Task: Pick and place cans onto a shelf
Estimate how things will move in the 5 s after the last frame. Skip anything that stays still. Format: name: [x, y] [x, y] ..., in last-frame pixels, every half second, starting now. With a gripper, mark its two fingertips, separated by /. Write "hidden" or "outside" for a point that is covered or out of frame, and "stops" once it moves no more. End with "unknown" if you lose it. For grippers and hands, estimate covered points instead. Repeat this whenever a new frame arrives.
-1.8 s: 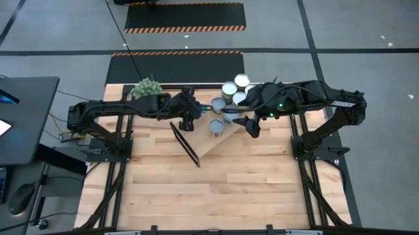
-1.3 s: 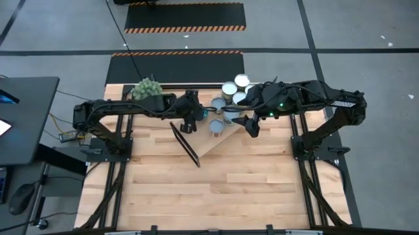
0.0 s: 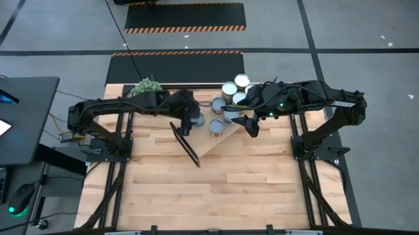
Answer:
short teal can: [197, 120] [197, 120] [197, 120] [197, 120] [197, 120] [199, 119] [203, 117] [205, 116] stops
robot's left gripper: [199, 109]/[198, 122] [190, 108]/[191, 118] [193, 113]/[189, 124] [196, 118]/[192, 125] [195, 120]/[193, 122] [196, 120]/[196, 121] [201, 120]/[201, 121] [205, 117]/[206, 118] [207, 117]/[208, 118] [207, 116]/[208, 119] [208, 105]/[211, 112]

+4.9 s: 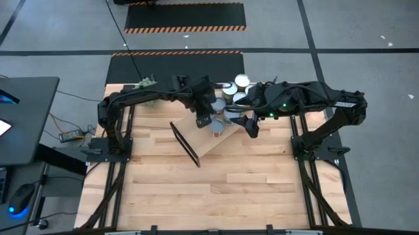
robot's left gripper: [207, 110]/[209, 116] [211, 100]/[212, 105] [195, 107]/[196, 110] [174, 106]/[176, 109] [157, 105]/[159, 107] [154, 110]/[155, 111] [155, 114]/[156, 115] [161, 124]/[162, 125] [163, 129]/[164, 132] stops
robot's right gripper: [230, 120]/[235, 104] [231, 122]/[236, 106] [243, 124]/[246, 110] [251, 126]/[252, 119] [258, 126]/[258, 124] [260, 128]/[260, 128] stops

